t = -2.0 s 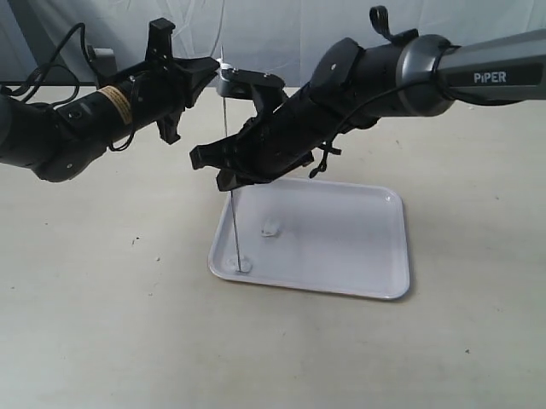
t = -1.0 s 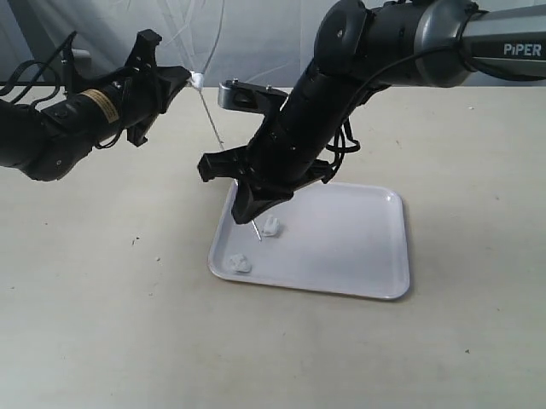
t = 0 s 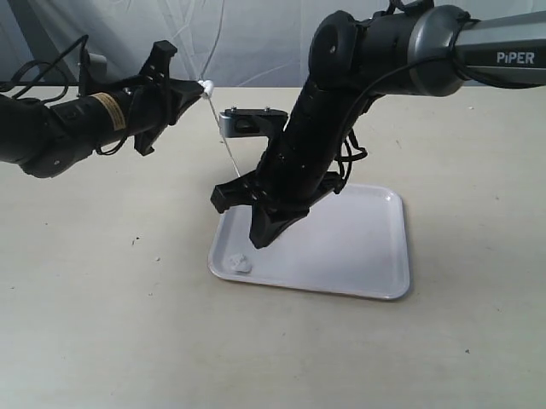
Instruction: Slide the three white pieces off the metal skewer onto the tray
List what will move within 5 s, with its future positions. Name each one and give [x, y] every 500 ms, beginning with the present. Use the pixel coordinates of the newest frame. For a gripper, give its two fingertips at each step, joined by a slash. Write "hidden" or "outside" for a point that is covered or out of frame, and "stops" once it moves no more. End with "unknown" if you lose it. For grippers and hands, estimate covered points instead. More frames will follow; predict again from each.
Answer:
metal skewer: [235, 161] [237, 160] [239, 158] [241, 157] [254, 169] [252, 164] [252, 161] [252, 159] [249, 173] stops
small white piece: [206, 88] [206, 91] [207, 94] [207, 97] [220, 104] [206, 101] [205, 99] [208, 97] stops
robot's left gripper: [203, 89]/[204, 88] [215, 112]/[223, 93] [222, 112]/[227, 103] [236, 112]/[236, 112] [256, 123]/[257, 123] [226, 121]/[232, 106] [218, 121]/[226, 103] [223, 114]/[224, 112] [227, 121]/[227, 120] [231, 119]/[232, 117] [229, 124]/[236, 109]
robot's right gripper: [252, 240]/[253, 240] [250, 233]/[251, 233] [258, 227]/[259, 226] [251, 215]/[267, 210] [249, 196]/[250, 196] [261, 202]/[261, 202] [260, 199]/[260, 199] [260, 199]/[260, 199] [253, 197]/[264, 194] [247, 190]/[249, 190] [249, 187]/[250, 186]

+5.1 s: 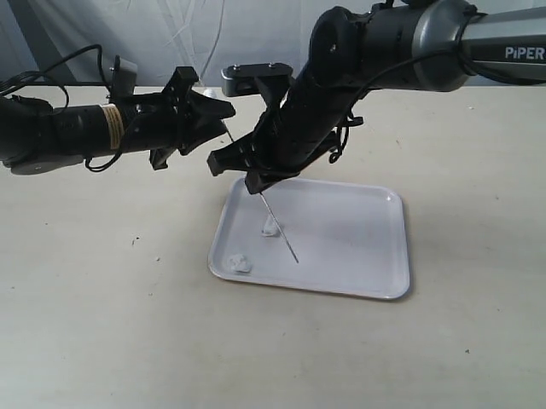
metal skewer: [251, 173] [256, 180] [260, 184] [266, 187] [283, 216] [359, 176] [341, 186] [309, 204] [322, 207] [345, 193] [346, 215]
small white piece: [211, 97] [214, 111] [217, 120] [221, 123] [194, 113] [221, 137] [246, 182] [244, 215] [255, 253] stops
robot's left gripper: [228, 125]/[237, 105] [212, 124]/[223, 105] [212, 119]/[218, 107] [214, 113]/[215, 111] [179, 97]/[180, 95] [217, 127]/[218, 126] [260, 189]/[286, 173] [250, 177]/[278, 154] [252, 171]/[280, 148] [232, 165]/[232, 165] [215, 143]/[215, 143]
robot's right gripper: [251, 187]/[252, 186] [257, 193]/[258, 193] [257, 194]/[258, 194] [262, 205]/[263, 205] [285, 249]/[287, 248] [364, 193]/[365, 192] [363, 190]/[364, 189] [315, 206]/[316, 205] [318, 215]/[320, 215] [351, 205]/[352, 204] [355, 232]/[356, 231]

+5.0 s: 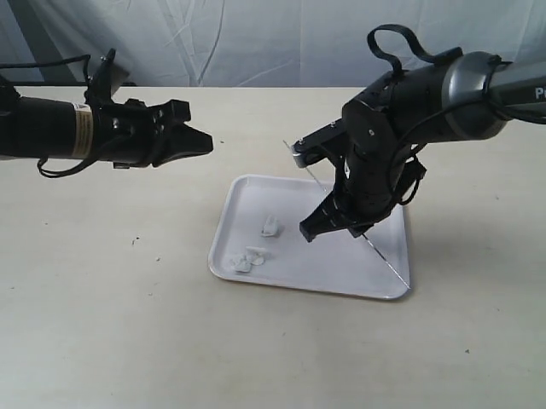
robot's left gripper: [215, 143]/[215, 143] [149, 178]/[149, 178] [24, 98]/[24, 98] outside outside outside outside outside outside outside outside
robot's right gripper: [355, 232]/[356, 231] [347, 236]/[363, 227] [366, 190]/[384, 182] [426, 27]/[426, 27] outside outside outside outside outside outside outside

